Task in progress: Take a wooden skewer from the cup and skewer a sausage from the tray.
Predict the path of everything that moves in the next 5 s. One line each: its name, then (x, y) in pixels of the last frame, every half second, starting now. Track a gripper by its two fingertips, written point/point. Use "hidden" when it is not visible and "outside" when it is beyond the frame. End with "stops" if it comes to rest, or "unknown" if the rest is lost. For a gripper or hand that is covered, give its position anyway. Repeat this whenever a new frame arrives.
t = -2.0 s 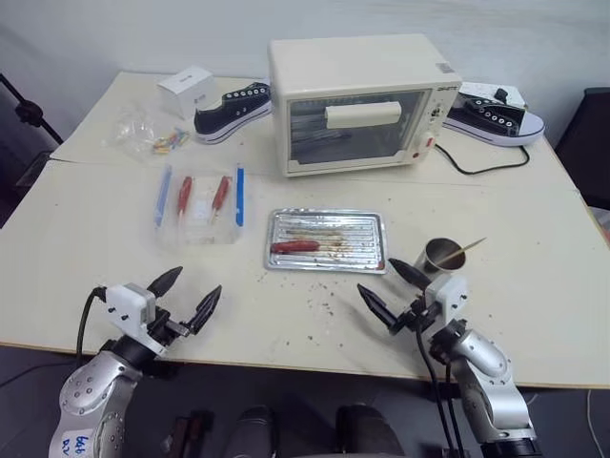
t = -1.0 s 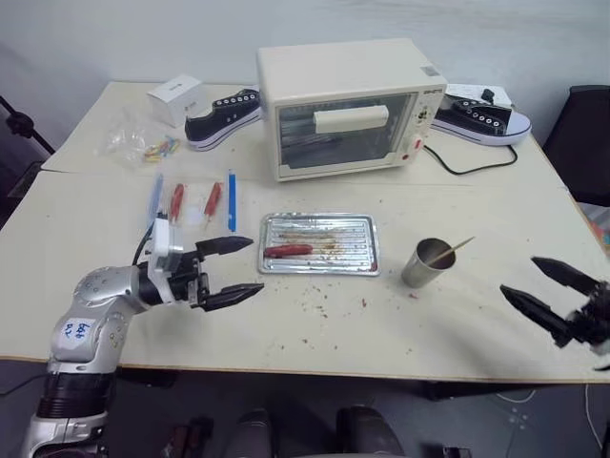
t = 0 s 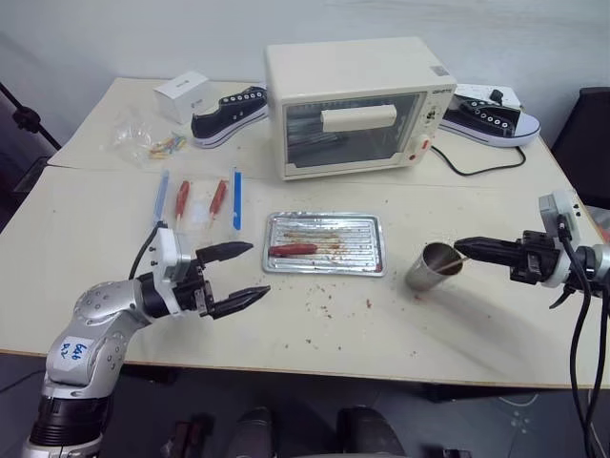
wooden skewer: (452, 263) (493, 198) (390, 199) (338, 211) (316, 213) (274, 222) (241, 236) (209, 251) stops
steel cup: (433, 266) (429, 267) (434, 268) (441, 268) (441, 268) (432, 268) (408, 266) (384, 265) (383, 261) stops
left gripper: (254, 245)/(271, 287) (262, 233)/(278, 277) (302, 203)/(320, 248) (326, 200)/(338, 231) (311, 214)/(314, 222) (268, 224)/(271, 230) (236, 239)/(239, 244) (204, 254)/(208, 259) stops
right gripper: (454, 246)/(456, 242) (521, 159)/(523, 154) (418, 161)/(419, 156) (369, 176)/(370, 171) (388, 179)/(391, 168) (397, 198)/(403, 176) (337, 229)/(344, 205) (276, 260)/(285, 235) (274, 264)/(283, 236) (280, 260)/(285, 238) (283, 260)/(285, 241)

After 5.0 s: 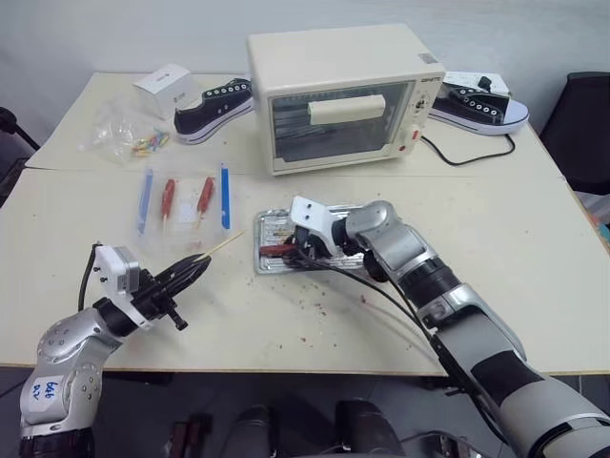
wooden skewer: (211, 251) (211, 247) (214, 246) (237, 252) (252, 254) (254, 253) (256, 252) (259, 252) (260, 253) (257, 253) (266, 251)
red sausage: (284, 250) (283, 252) (292, 236) (307, 242) (318, 244) stops
steel cup: (382, 260) (385, 263) (401, 254) (403, 247) (405, 243) stops
left gripper: (207, 254)/(211, 259) (208, 249)/(212, 254) (210, 249)/(213, 254) (225, 254)/(228, 260) (237, 255)/(240, 262) (238, 253)/(241, 261) (240, 252)/(242, 260) (242, 253)/(245, 261) (242, 254)/(245, 261) (240, 254)/(243, 261) (247, 252)/(250, 260)
right gripper: (283, 260)/(285, 241) (283, 259)/(286, 244) (295, 242)/(297, 230) (314, 249)/(315, 235) (325, 253)/(325, 238) stops

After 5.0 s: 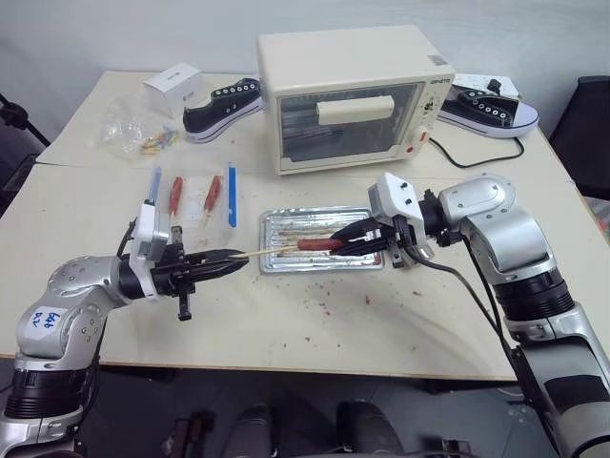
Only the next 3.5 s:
wooden skewer: (266, 251) (276, 251) (286, 251) (240, 228) (194, 205) (170, 180) (202, 206) (200, 207)
red sausage: (321, 244) (315, 245) (315, 246) (268, 215) (221, 183) (185, 158) (210, 191) (208, 192)
left gripper: (247, 252)/(250, 260) (257, 251)/(260, 259) (268, 250)/(271, 258) (227, 232)/(231, 238) (186, 214)/(191, 218) (156, 183)/(167, 185) (167, 192)/(193, 204) (193, 249)/(215, 289)
right gripper: (329, 253)/(330, 238) (321, 253)/(321, 238) (316, 254)/(316, 239) (351, 246)/(362, 216) (386, 237)/(408, 193) (401, 239)/(438, 197) (403, 247)/(440, 205) (401, 294)/(426, 246)

